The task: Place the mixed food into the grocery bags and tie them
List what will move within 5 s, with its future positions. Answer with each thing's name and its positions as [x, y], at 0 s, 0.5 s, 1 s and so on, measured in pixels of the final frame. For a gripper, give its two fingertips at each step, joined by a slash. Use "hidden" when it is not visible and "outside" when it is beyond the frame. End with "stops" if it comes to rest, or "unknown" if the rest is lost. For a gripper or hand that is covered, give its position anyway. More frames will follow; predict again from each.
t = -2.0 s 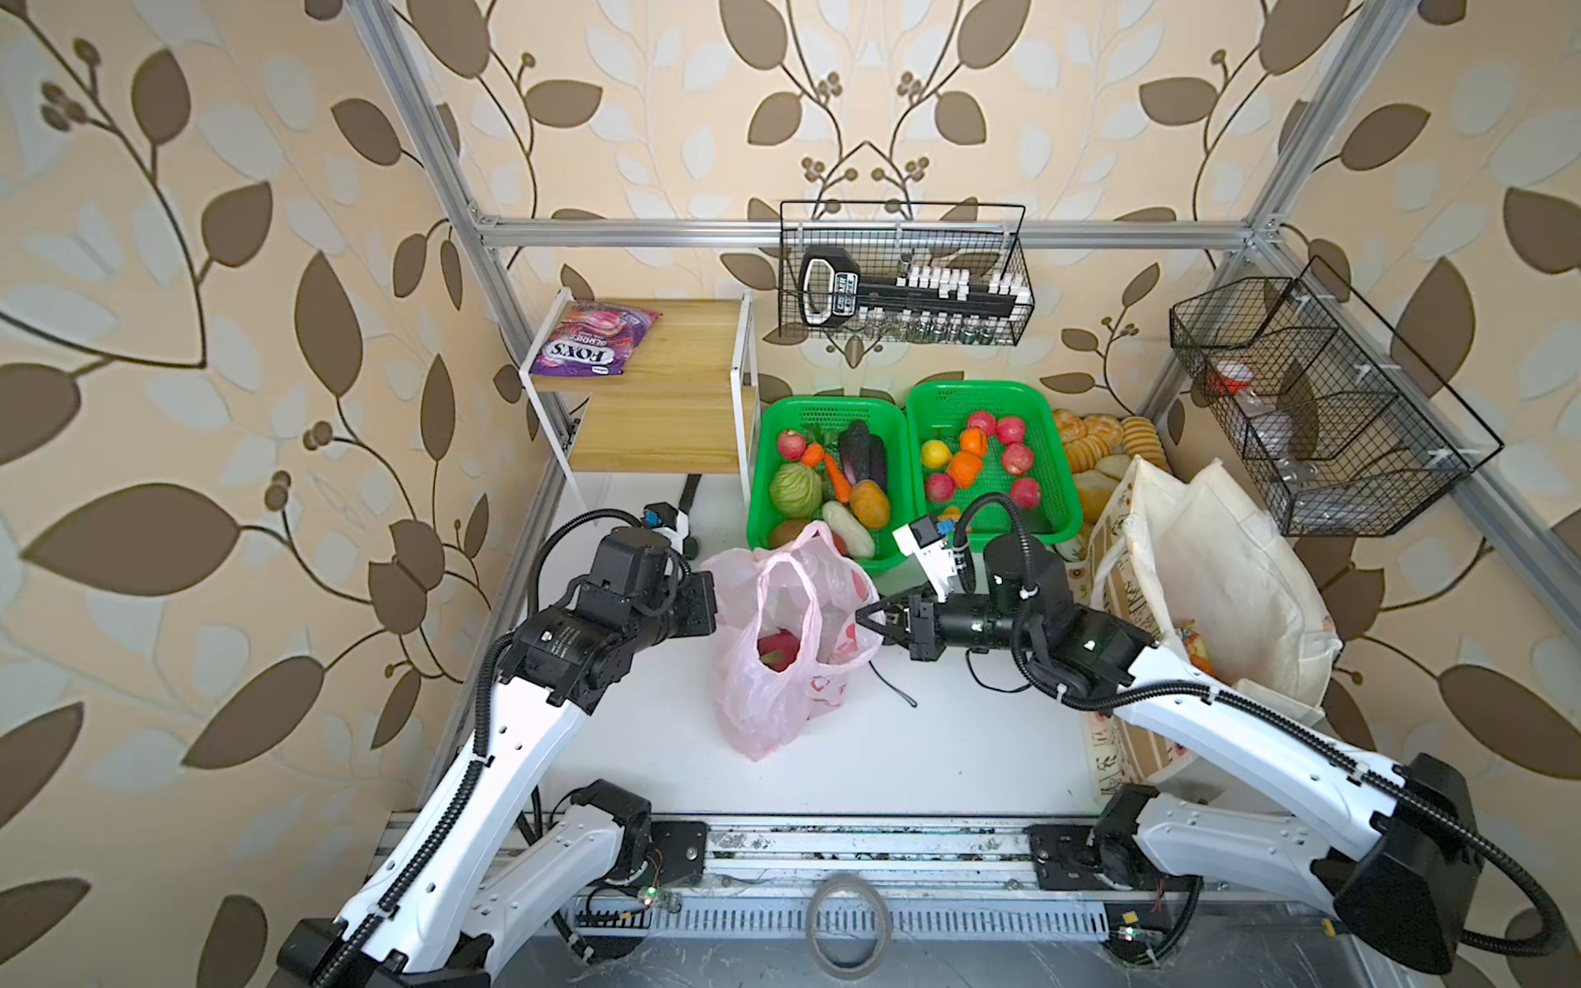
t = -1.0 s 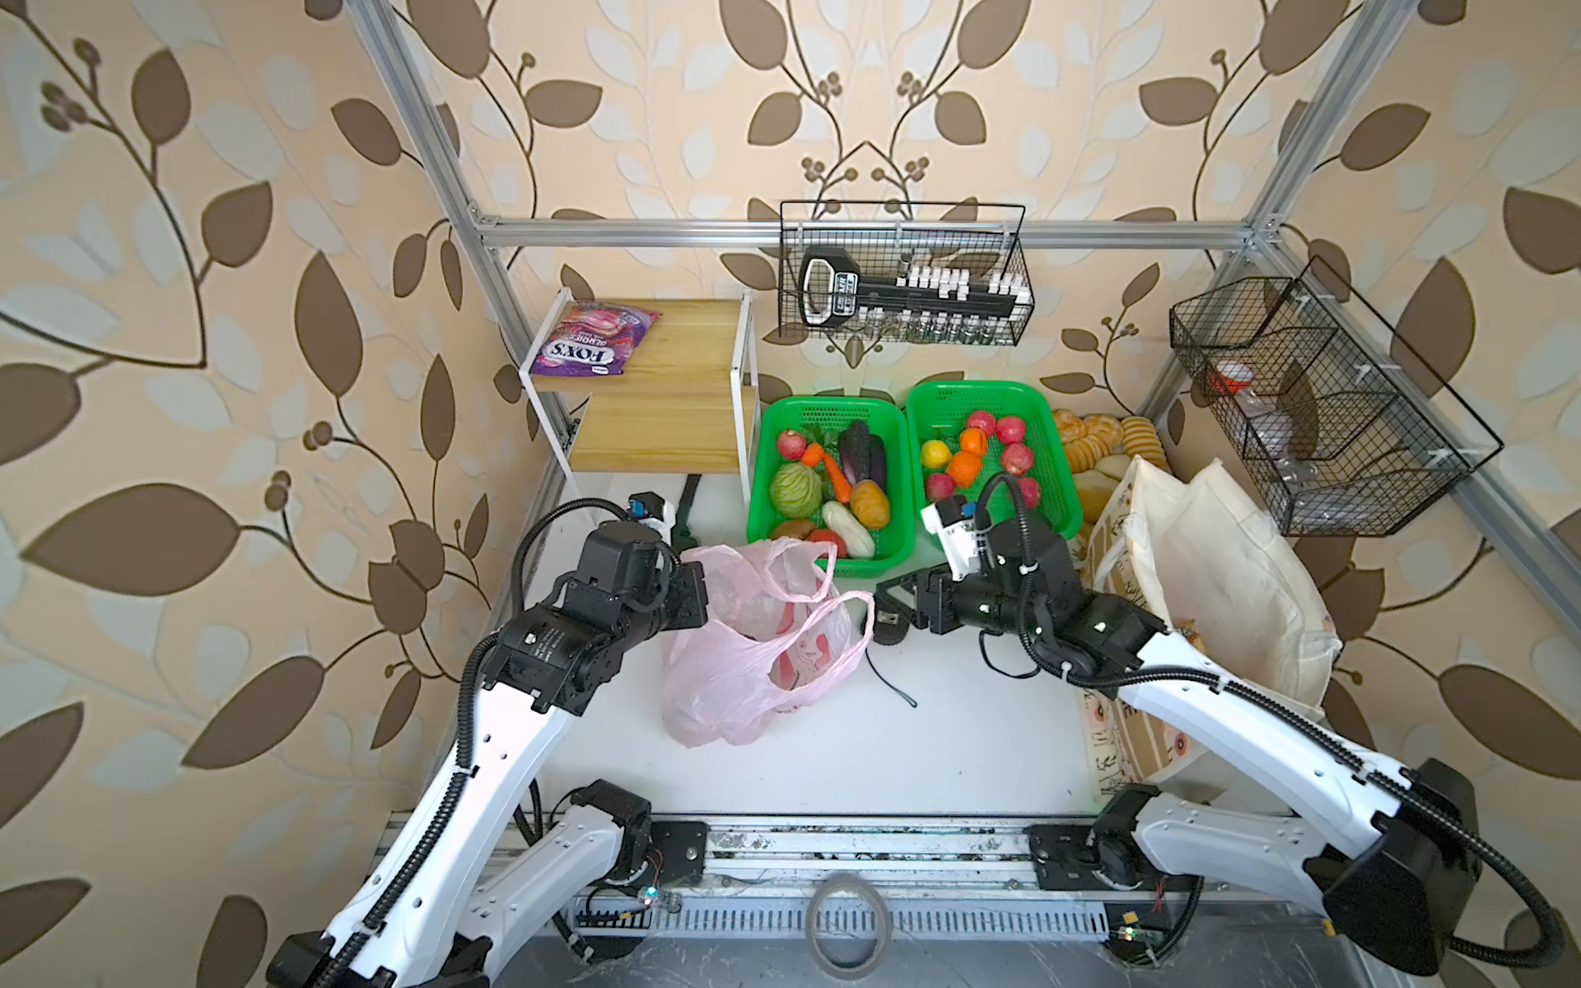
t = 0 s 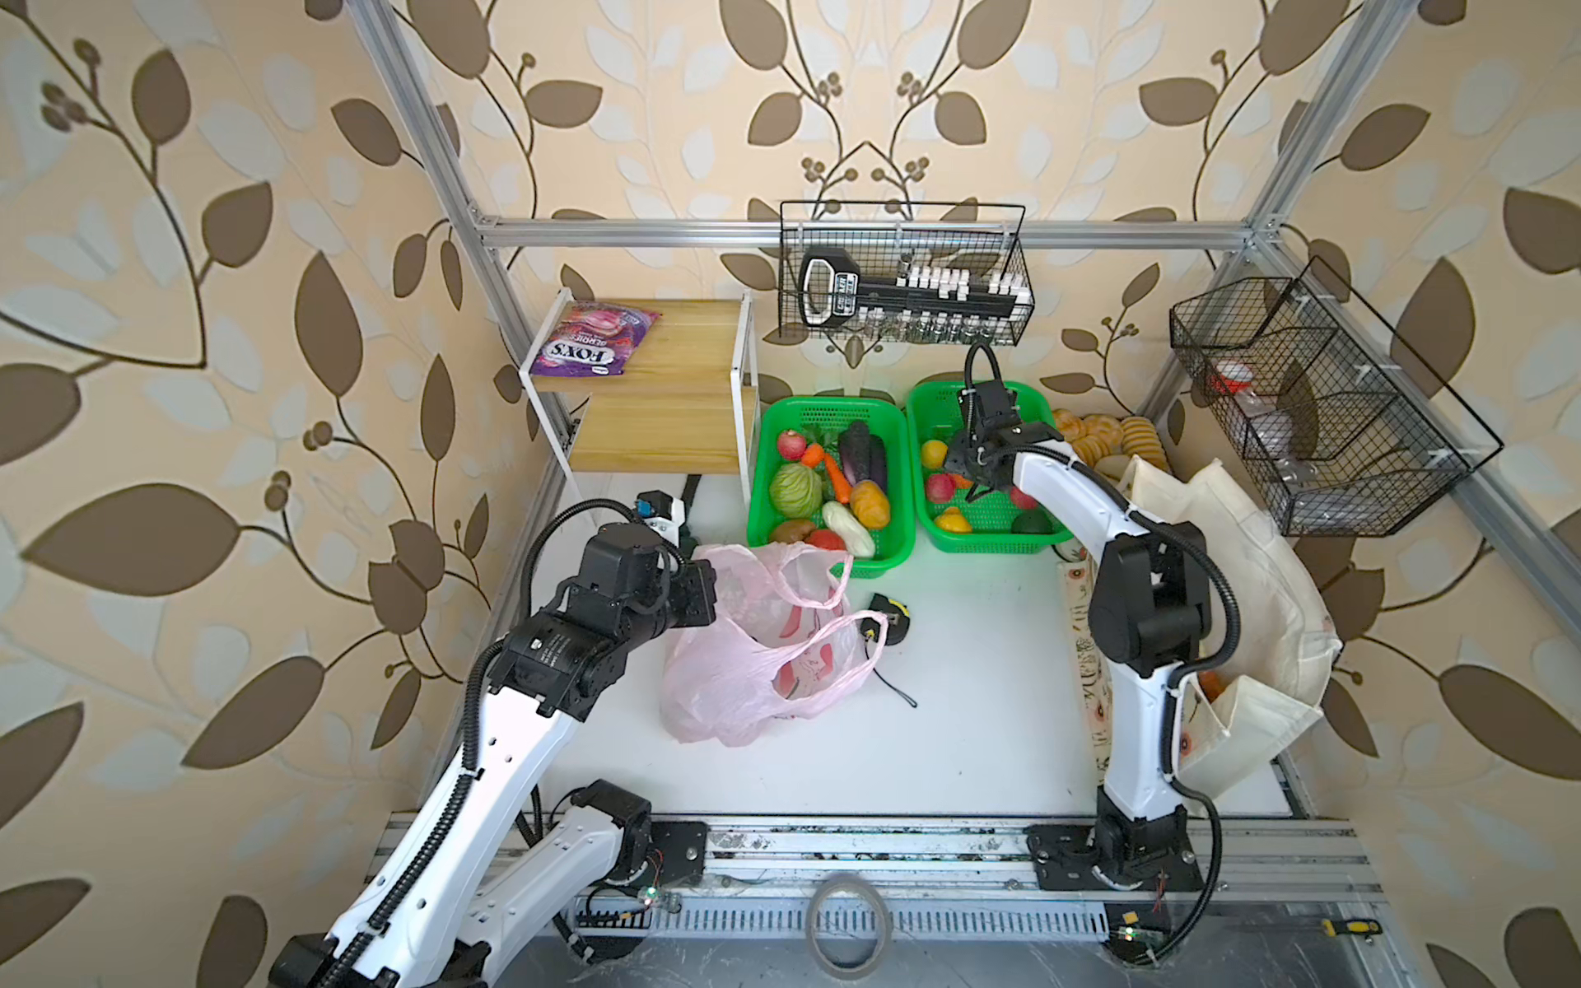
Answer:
orange fruit: hidden hidden hidden hidden hidden [850, 642] [804, 632] hidden [798, 630] hidden hidden
robot's right gripper: [957, 457]/[991, 469] [957, 450]/[991, 464] [961, 468]/[986, 476] [940, 453]/[968, 457] [877, 584]/[898, 575] [856, 644]/[870, 628] [801, 619]/[823, 602] [806, 587]/[836, 561] [893, 559]/[920, 543] [956, 475]/[989, 480] [982, 455]/[1016, 463]

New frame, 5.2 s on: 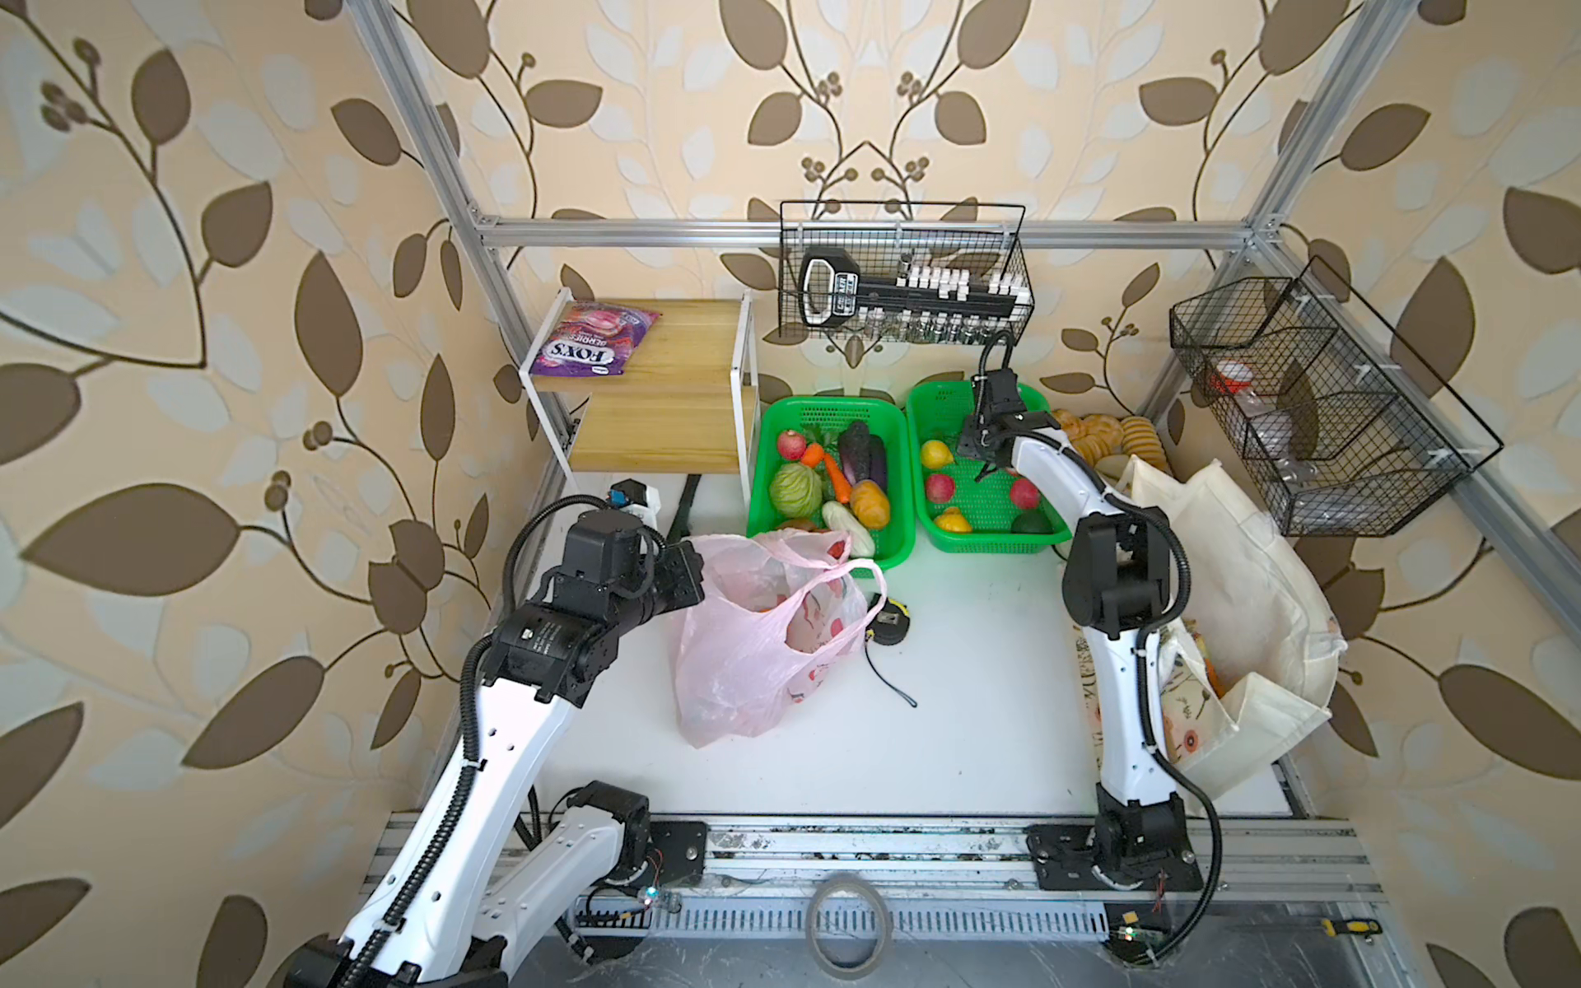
yellow lemon: [936, 454] [936, 454] [936, 454] hidden [936, 459] hidden [956, 464] [909, 516] [866, 607] [830, 622] hidden
robot's right gripper: [971, 439]/[1003, 446] [946, 432]/[977, 440] [932, 419]/[960, 431] [929, 449]/[956, 462] [928, 443]/[954, 457] [936, 463]/[957, 473] [953, 447]/[972, 459] [896, 506]/[915, 511] [845, 609]/[861, 601] [802, 616]/[825, 603] [883, 547]/[914, 537]

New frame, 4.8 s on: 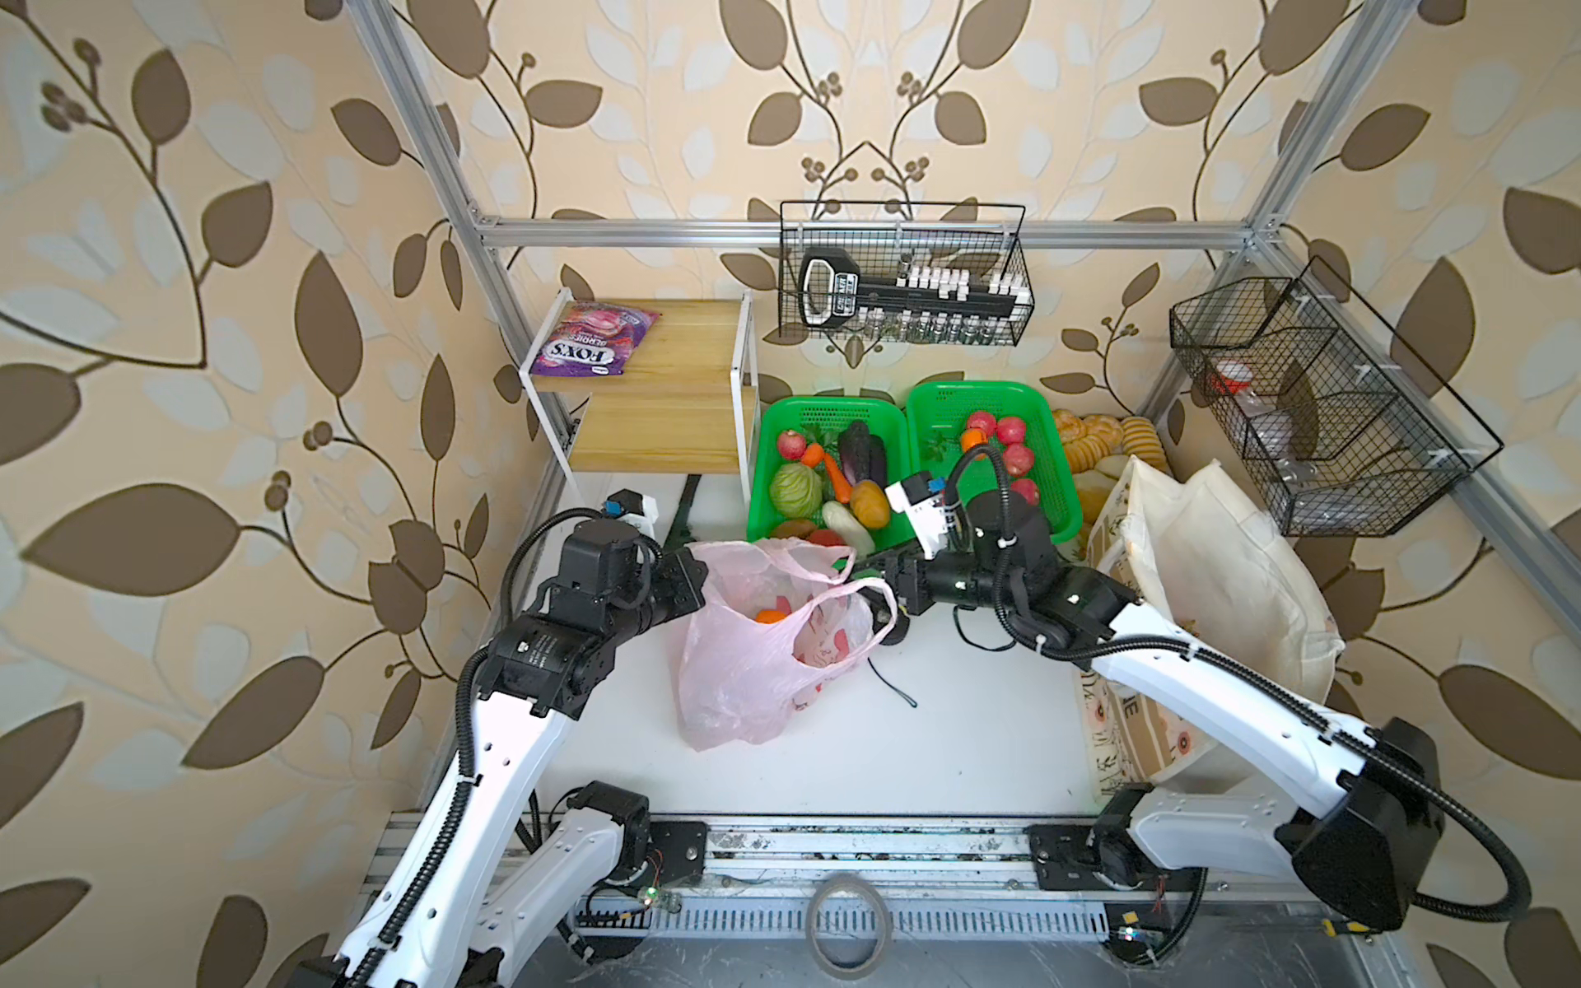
yellow-orange mango: hidden [954, 521] [954, 521] [959, 521] [969, 520] [977, 493] [918, 556] [869, 621] [823, 608] hidden hidden
robot's right gripper: [840, 575]/[867, 562] [939, 519]/[970, 525] [948, 493]/[983, 497] [942, 517]/[980, 520] [950, 519]/[982, 522] [958, 474]/[991, 478] [902, 549]/[930, 543] [853, 628]/[872, 612] [803, 613]/[820, 595] [776, 591]/[800, 574] [819, 599]/[845, 574]

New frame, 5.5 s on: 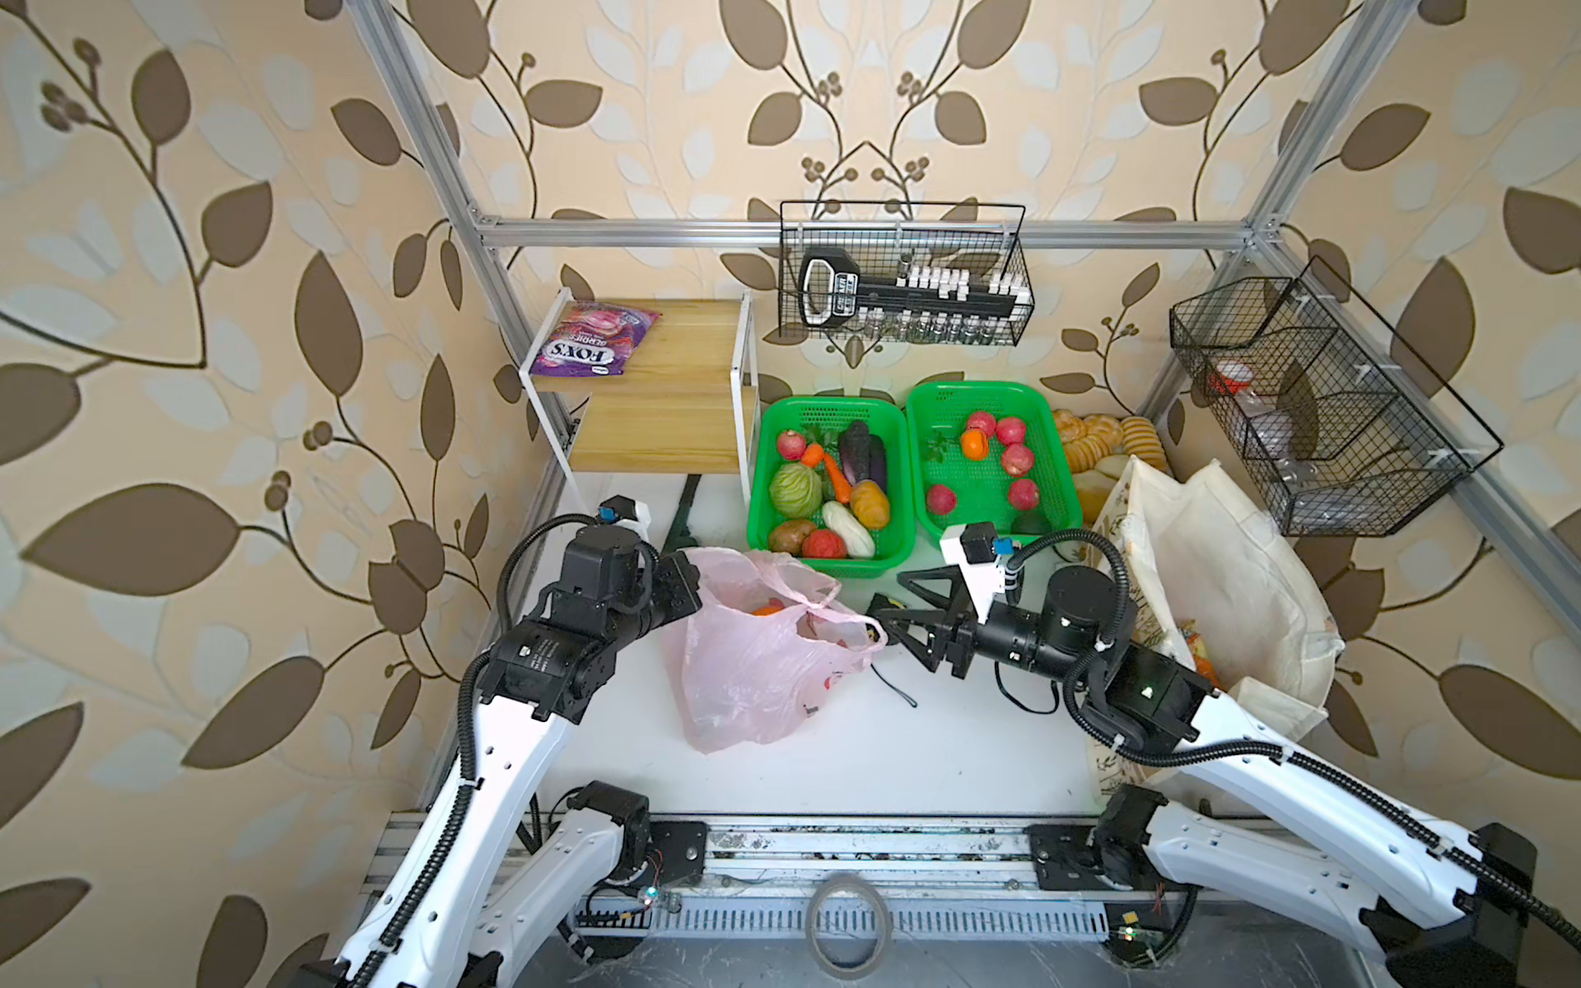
pink plastic bag: [766, 647] [766, 647] [766, 647] [768, 648] [770, 649] [773, 651] [775, 652] [794, 647] [846, 633] [826, 644] [815, 651]
orange fruit: [766, 617] [766, 617] [766, 617] [769, 616] [772, 615] hidden hidden [778, 617] hidden [771, 662] [771, 662]
yellow-orange mango: hidden hidden hidden hidden hidden hidden hidden hidden [847, 603] [820, 632] [808, 645]
robot's left gripper: [693, 571]/[694, 571] [690, 572]/[691, 571] [692, 573]/[693, 573] [704, 534]/[752, 548] [771, 551]/[794, 612] [807, 550]/[815, 611] [835, 547]/[842, 599] [840, 535]/[841, 537] [733, 505]/[735, 506] [699, 552]/[724, 558] [734, 487]/[776, 503]
robot's right gripper: [877, 614]/[898, 580] [888, 623]/[906, 581] [863, 618]/[871, 599] [857, 600]/[857, 598] [864, 602]/[865, 600] [871, 605]/[871, 603] [881, 614]/[882, 613] [895, 606]/[896, 604] [935, 513]/[938, 508] [872, 546]/[874, 541] [860, 541]/[862, 535]

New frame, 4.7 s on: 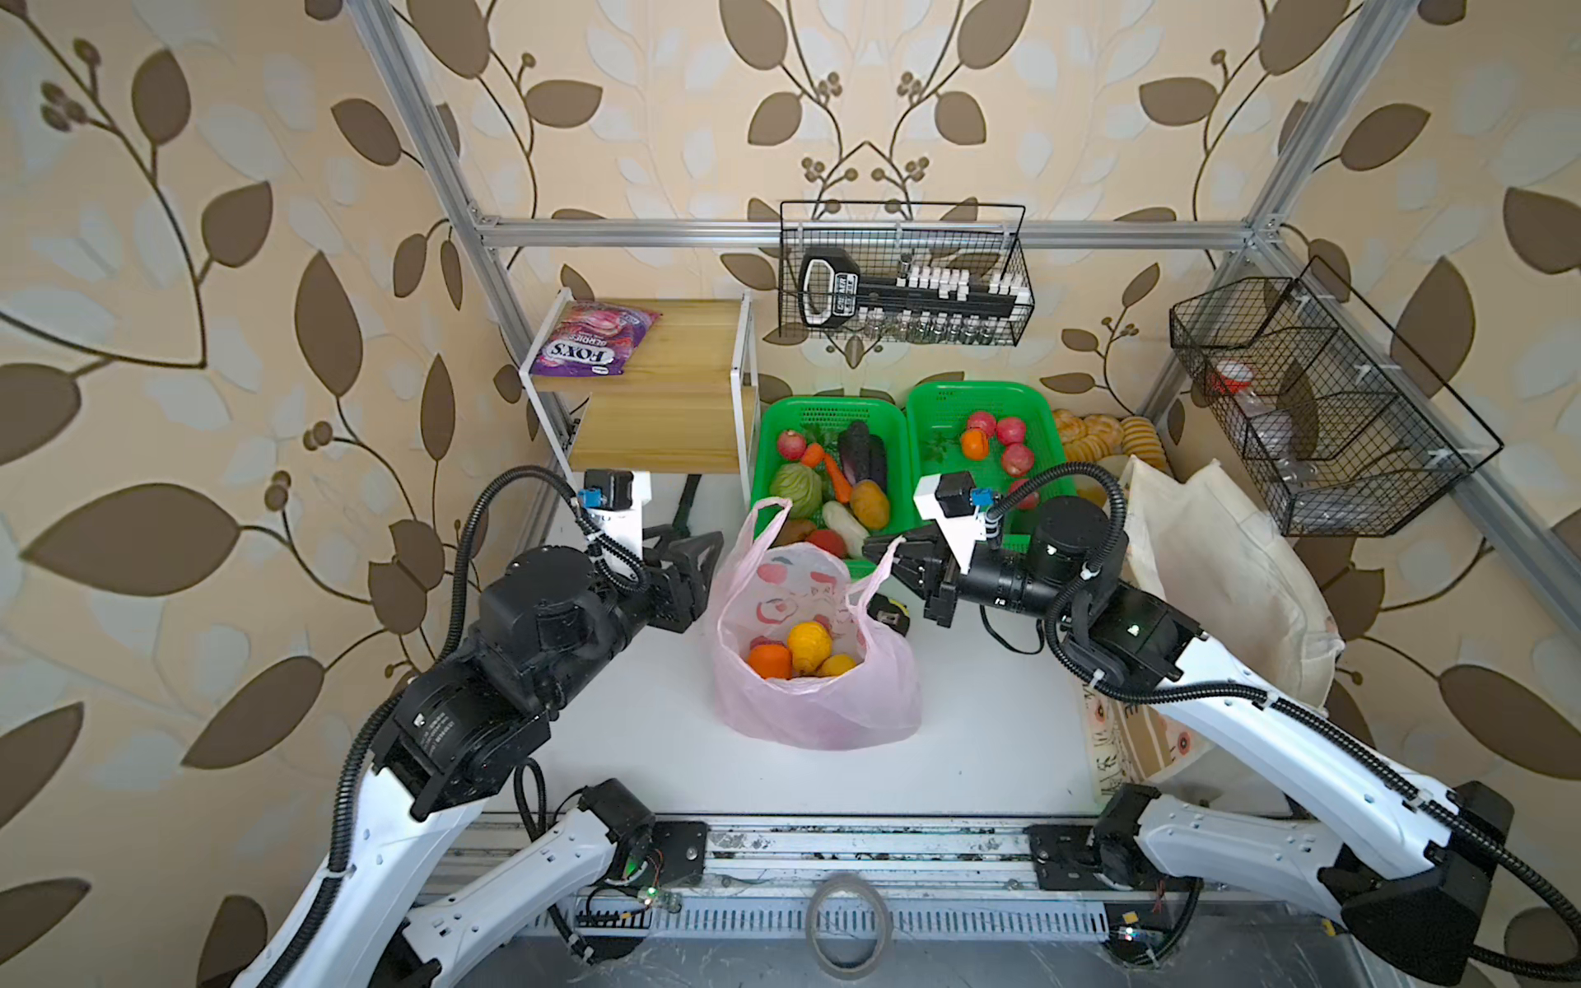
robot's left gripper: [678, 531]/[723, 539] [809, 495]/[842, 510] [865, 512]/[889, 525] [874, 529]/[890, 537] [870, 526]/[871, 527] [863, 513]/[864, 514] [863, 510]/[864, 510] [859, 506]/[860, 506] [832, 500]/[863, 512] [675, 526]/[737, 534] [707, 524]/[726, 527]
robot's right gripper: [864, 549]/[866, 544] [860, 542]/[862, 537] [858, 541]/[860, 536] [854, 541]/[856, 536] [875, 558]/[893, 521] [858, 589]/[876, 534] [827, 579]/[841, 540] [826, 577]/[834, 560] stops

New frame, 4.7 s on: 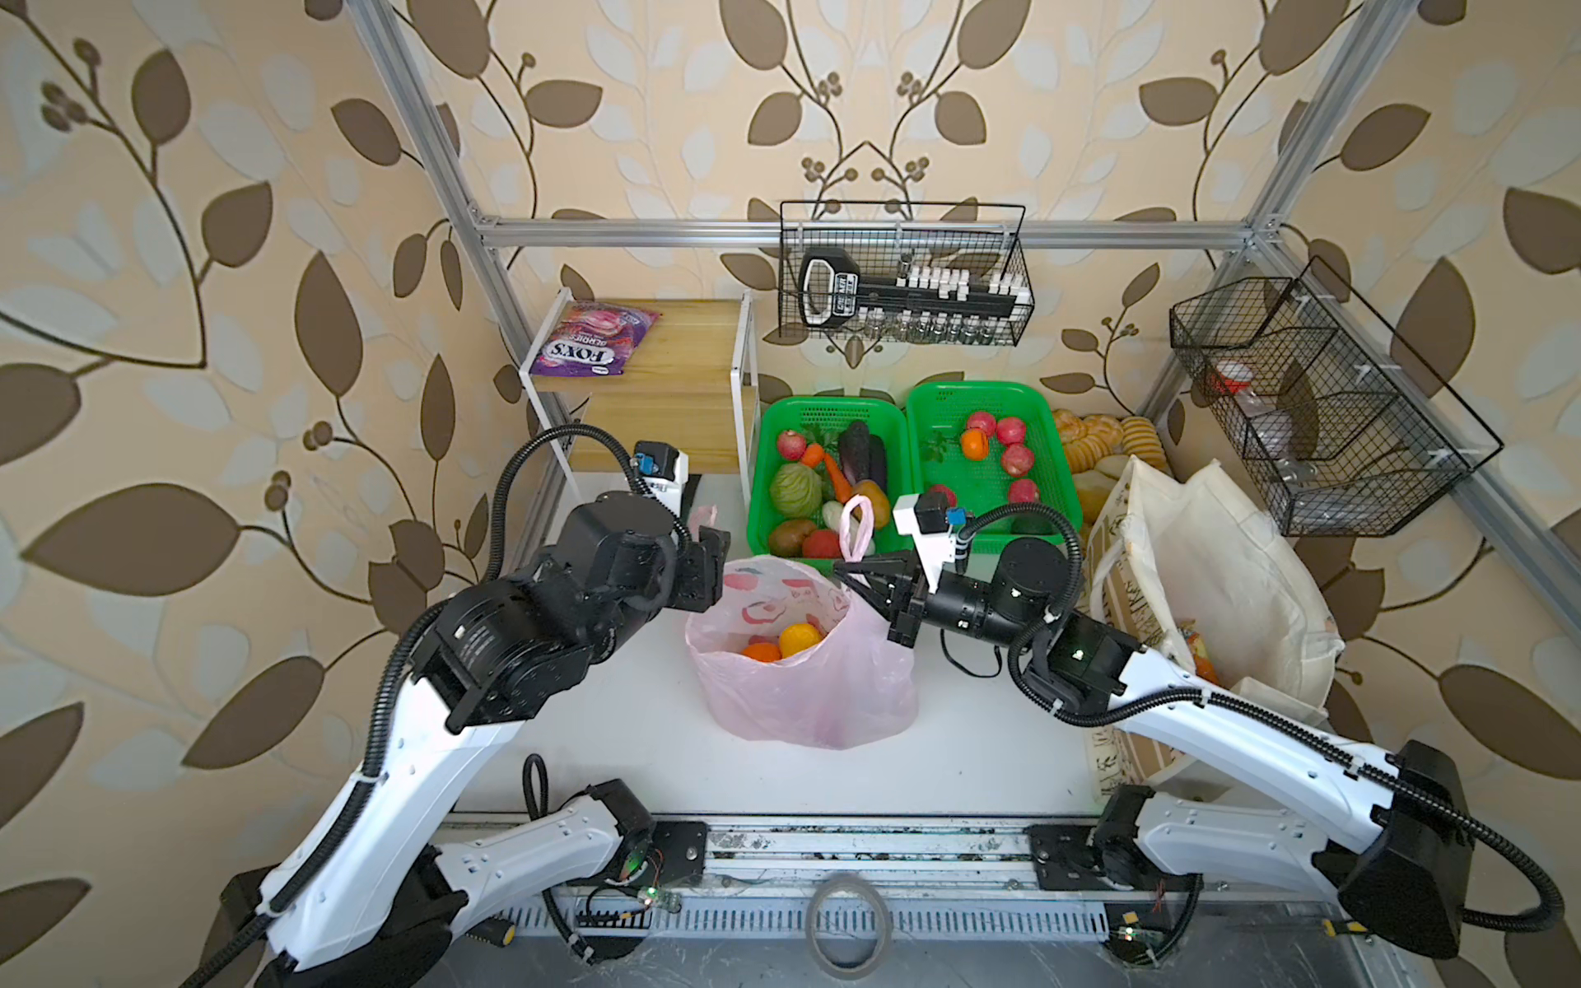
pink plastic bag: [800, 652] [810, 652] [825, 660] [837, 669] [833, 679] [833, 680] [833, 683] [833, 687] [827, 697] stops
orange fruit: [763, 655] [763, 657] [782, 658] [798, 659] hidden hidden hidden hidden hidden hidden hidden
yellow-orange mango: [800, 642] [803, 650] [813, 654] [821, 658] [813, 667] [818, 665] [823, 667] [827, 669] hidden hidden hidden
red fruit: hidden hidden hidden [822, 696] [835, 706] [839, 706] [848, 705] [857, 704] stops
robot's left gripper: [677, 532]/[728, 540] [714, 517]/[716, 518] [787, 548]/[788, 549] [840, 587]/[841, 589] [846, 584]/[847, 586] [861, 574]/[862, 576] stops
robot's right gripper: [835, 567]/[836, 566] [838, 573]/[839, 571] [839, 575]/[839, 574] [812, 585]/[813, 584] [810, 604]/[812, 593] [819, 621]/[821, 587] [814, 632]/[815, 590] [820, 638]/[818, 592] [828, 640]/[823, 592] [832, 644]/[826, 597] [821, 656]/[813, 609]

